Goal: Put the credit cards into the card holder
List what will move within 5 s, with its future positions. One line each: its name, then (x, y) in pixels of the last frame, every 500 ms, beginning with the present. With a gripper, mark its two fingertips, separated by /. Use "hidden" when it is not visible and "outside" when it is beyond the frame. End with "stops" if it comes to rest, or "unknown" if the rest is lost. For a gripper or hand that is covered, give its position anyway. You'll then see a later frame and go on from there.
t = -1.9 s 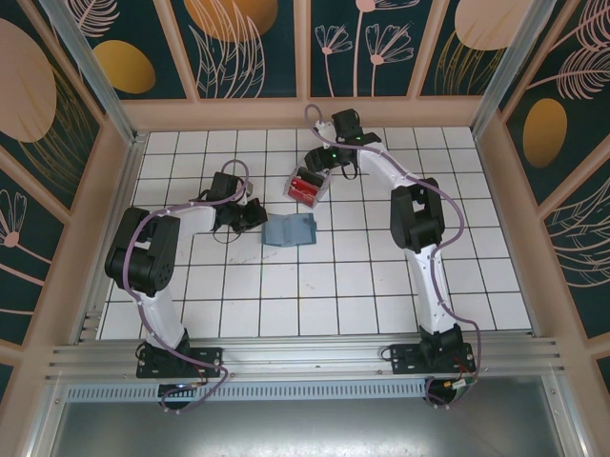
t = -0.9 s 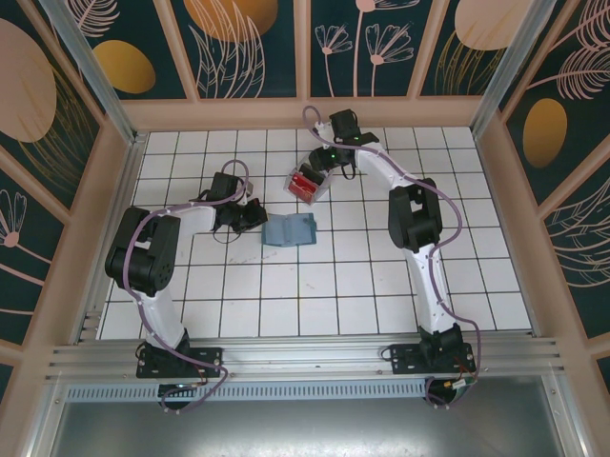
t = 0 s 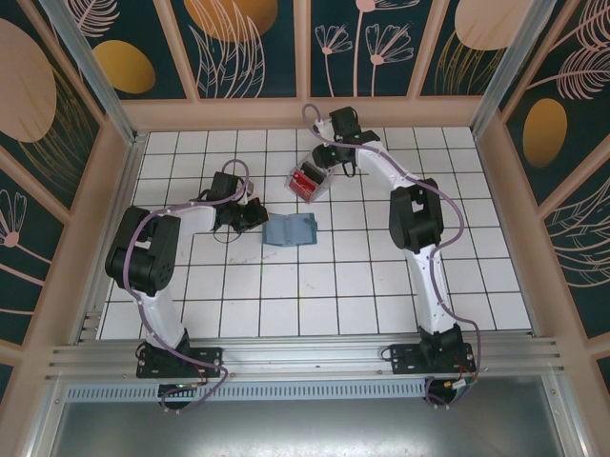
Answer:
white patterned credit card: (318, 166) (319, 164) (319, 173) (319, 181) (310, 208) (297, 240) (298, 237) (295, 237) (290, 236) (284, 240) (283, 243)
robot's left gripper: (267, 218)/(267, 218) (267, 218)/(267, 218) (267, 218)/(267, 218) (267, 218)/(268, 218) (267, 230)/(267, 230) (268, 231)/(269, 230) (269, 232)/(269, 231) (270, 232)/(270, 231) (270, 232)/(270, 232) (268, 235)/(268, 235) (267, 236)/(268, 235)
robot's right gripper: (317, 158)/(324, 155) (319, 155)/(319, 155) (319, 151)/(320, 151) (324, 146)/(324, 146) (307, 221)/(307, 221) (303, 229)/(303, 229) (306, 228)/(307, 229) (301, 230)/(302, 230) (292, 230)/(293, 230) (291, 236)/(291, 236) (292, 229)/(302, 230)

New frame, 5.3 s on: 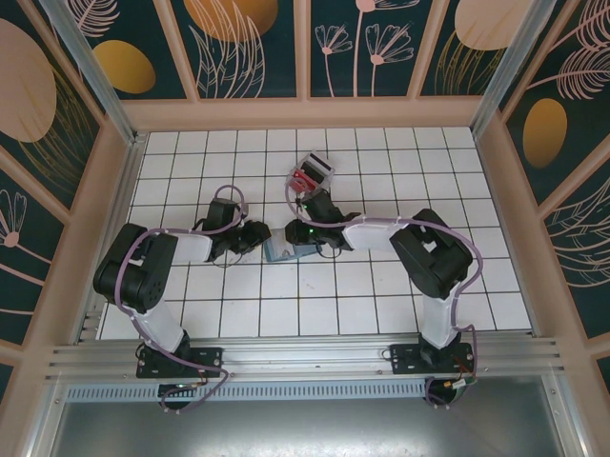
blue card holder wallet: (291, 242) (287, 245) (283, 248) (279, 251) (275, 249) (272, 248) stops
white patterned credit card: (282, 244) (278, 247) (273, 249) (269, 252) (268, 254) (267, 255) (266, 257) (276, 251) stops
robot's left gripper: (265, 238)/(270, 234) (265, 238)/(270, 234) (265, 238)/(270, 234) (265, 238)/(270, 234) (258, 238)/(270, 228) (243, 212)/(253, 207) (249, 247)/(254, 246) (265, 264)/(272, 261) (259, 201)/(271, 196) (272, 149)/(286, 145) (281, 178)/(292, 173)
robot's right gripper: (288, 234)/(295, 234) (286, 238)/(292, 238) (275, 244)/(280, 243) (267, 249)/(272, 249) (287, 265)/(293, 264) (291, 271)/(297, 271) (284, 240)/(291, 240) (270, 229)/(276, 228) (309, 174)/(325, 173) (328, 163)/(346, 167) (316, 156)/(333, 159)

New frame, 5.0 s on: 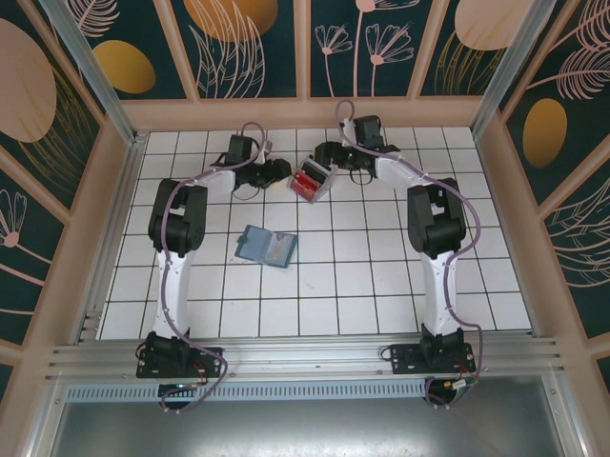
robot's left gripper: (281, 178)/(292, 172) (290, 196)/(300, 190) (274, 174)/(286, 169) (277, 166)/(290, 164) (279, 171)/(292, 169) (278, 174)/(291, 172) stops

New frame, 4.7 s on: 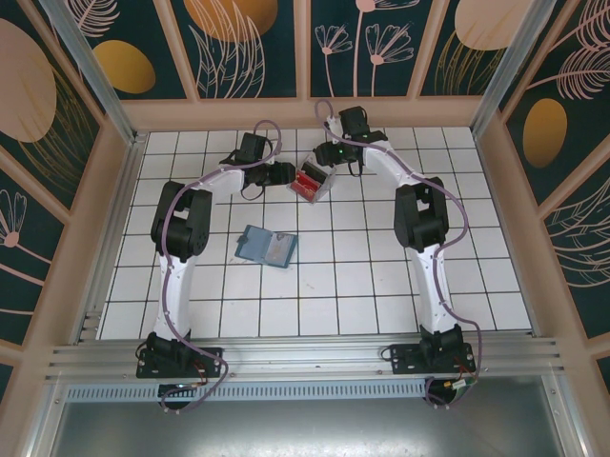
robot's right gripper: (320, 156)/(335, 153) (322, 155)/(331, 153) (323, 153)/(332, 151) (324, 153)/(330, 151) (325, 150)/(325, 149) (324, 150)/(325, 150) (324, 150)/(325, 150) (319, 150)/(320, 150) (316, 150)/(317, 149) (329, 146)/(330, 146) (329, 148)/(329, 148)

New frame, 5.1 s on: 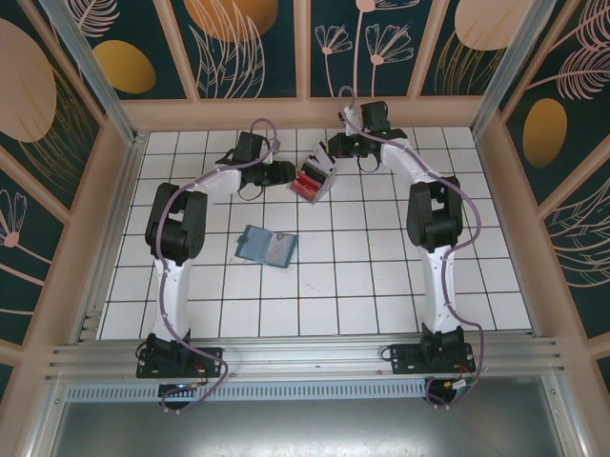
white credit card with black stripe: (322, 157) (320, 160) (316, 163) (316, 163) (316, 161) (315, 164) (312, 172) (301, 170) (300, 173) (289, 208) (274, 251)
robot's left gripper: (281, 177)/(293, 174) (282, 167)/(294, 163) (283, 166)/(295, 161) (287, 161)/(298, 156) (292, 163)/(302, 157) (293, 160)/(302, 154) (289, 171)/(296, 164) (293, 166)/(294, 163) (295, 166)/(295, 166) (264, 177)/(272, 172) (233, 236)/(239, 234)
robot's right gripper: (328, 148)/(328, 148) (325, 151)/(325, 151) (318, 154)/(319, 154) (318, 155)/(319, 155) (320, 151)/(320, 151) (318, 155)/(318, 155) (318, 167)/(318, 167) (304, 162)/(304, 162) (303, 170)/(305, 171) (300, 199)/(300, 199) (281, 243)/(281, 243)

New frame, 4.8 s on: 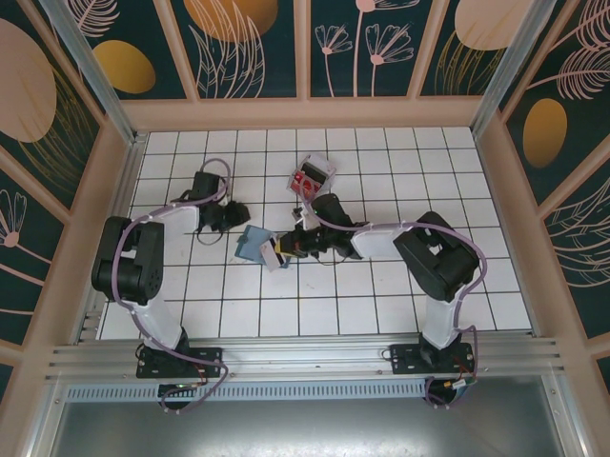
blue card holder wallet: (267, 247) (269, 247) (272, 247) (274, 247) (274, 247) (273, 246) (275, 244) stops
white patterned credit card: (279, 248) (282, 246) (285, 244) (287, 243) (287, 243) (286, 242) (286, 238) stops
robot's left gripper: (238, 220)/(247, 216) (236, 244)/(240, 242) (242, 248)/(244, 247) (242, 248)/(245, 247) (243, 248)/(245, 247) (243, 248)/(245, 247) (244, 248)/(246, 247) (247, 236)/(249, 235) (272, 234)/(272, 234) (279, 235)/(279, 235) (280, 234)/(281, 234)
robot's right gripper: (278, 248)/(278, 248) (284, 245)/(285, 245) (284, 242)/(285, 242) (283, 238)/(284, 238) (280, 239)/(280, 240) (267, 244)/(267, 244) (263, 242)/(273, 242) (293, 221)/(304, 222) (292, 229)/(302, 230) (293, 234)/(303, 235) (290, 235)/(299, 236)

